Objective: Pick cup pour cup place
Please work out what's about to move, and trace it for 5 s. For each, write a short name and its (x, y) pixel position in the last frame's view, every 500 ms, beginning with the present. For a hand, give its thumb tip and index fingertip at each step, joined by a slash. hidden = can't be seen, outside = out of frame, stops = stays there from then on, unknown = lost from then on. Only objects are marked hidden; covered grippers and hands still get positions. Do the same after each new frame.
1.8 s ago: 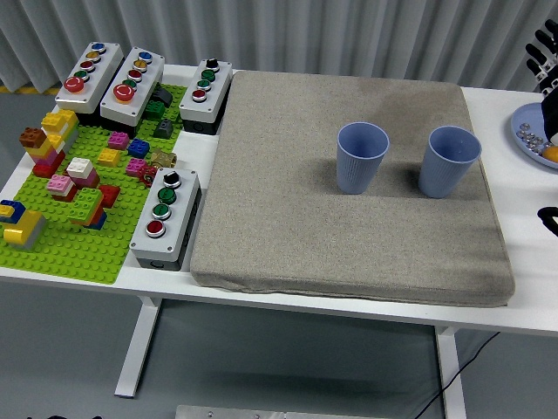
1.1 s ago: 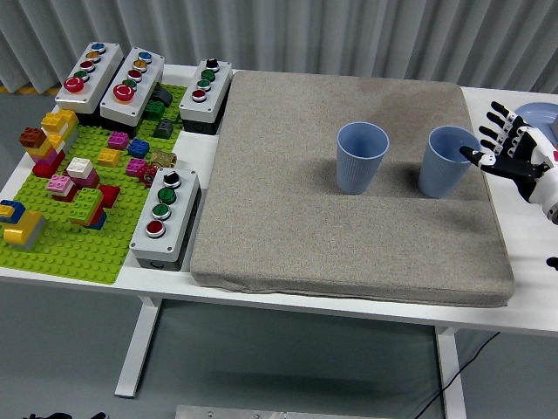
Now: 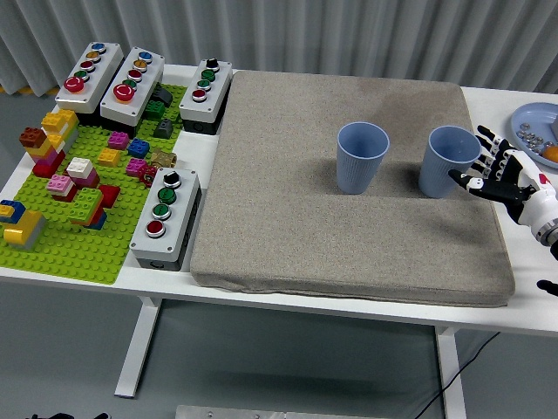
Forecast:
blue plastic cup: (448, 161) (448, 161) (448, 161) (448, 161) (448, 161) (448, 161) (448, 160) (447, 159) (445, 160) (445, 145) (440, 124)
right robot hand: (451, 173)/(480, 128) (446, 185)/(476, 141) (443, 183)/(474, 143) (441, 181)/(471, 145) (435, 177)/(465, 143) (432, 175)/(461, 142) (429, 172)/(457, 140) (427, 169)/(453, 139) (425, 171)/(450, 139) (424, 160)/(448, 124) (420, 146)/(442, 102)

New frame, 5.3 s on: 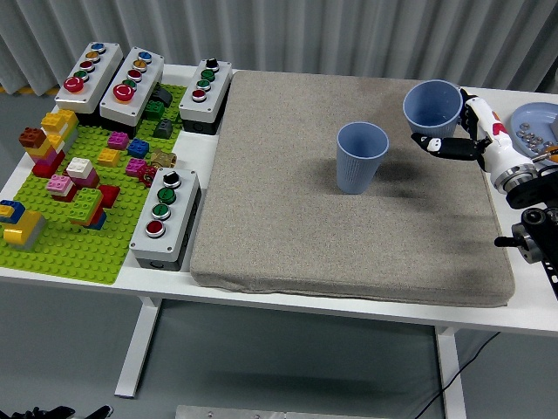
blue plastic cup: (432, 110) (421, 104) (415, 104) (411, 102) (412, 100) (408, 100) (401, 100) (398, 99) (398, 100) (392, 102) (392, 104)
right robot hand: (414, 136)/(433, 88) (405, 132)/(419, 80) (401, 133)/(410, 77) (398, 131)/(404, 74) (402, 131)/(404, 72) (401, 130)/(399, 70) (398, 130)/(392, 70) (398, 129)/(390, 68) (399, 129)/(387, 67) (398, 131)/(380, 71) (399, 133)/(379, 74)

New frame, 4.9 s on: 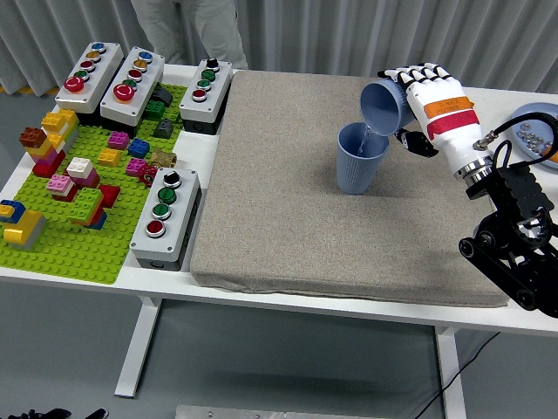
blue plastic cup: (391, 104) (394, 104) (398, 100) (418, 86) (447, 103) (446, 133) (443, 147) (440, 155) stops
right robot hand: (398, 133)/(378, 74) (403, 132)/(381, 74) (406, 128)/(385, 71) (405, 116)/(413, 58) (423, 120)/(454, 82) (423, 148)/(452, 110) (418, 159)/(449, 123) (416, 165)/(446, 132) (412, 169)/(440, 136) (412, 171)/(439, 137) (416, 175)/(445, 137)

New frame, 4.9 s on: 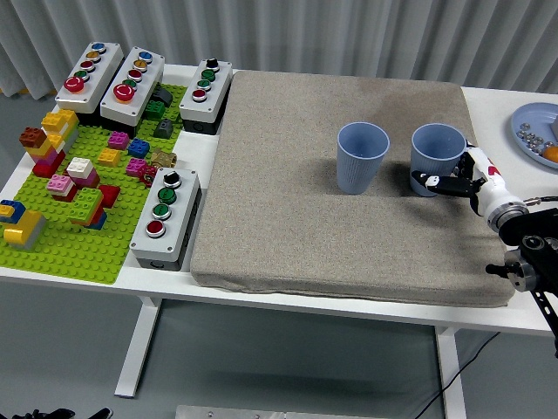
right robot hand: (414, 174)/(441, 136) (424, 182)/(459, 138) (441, 184)/(473, 135) (463, 134)/(506, 86) outside outside outside outside outside outside outside

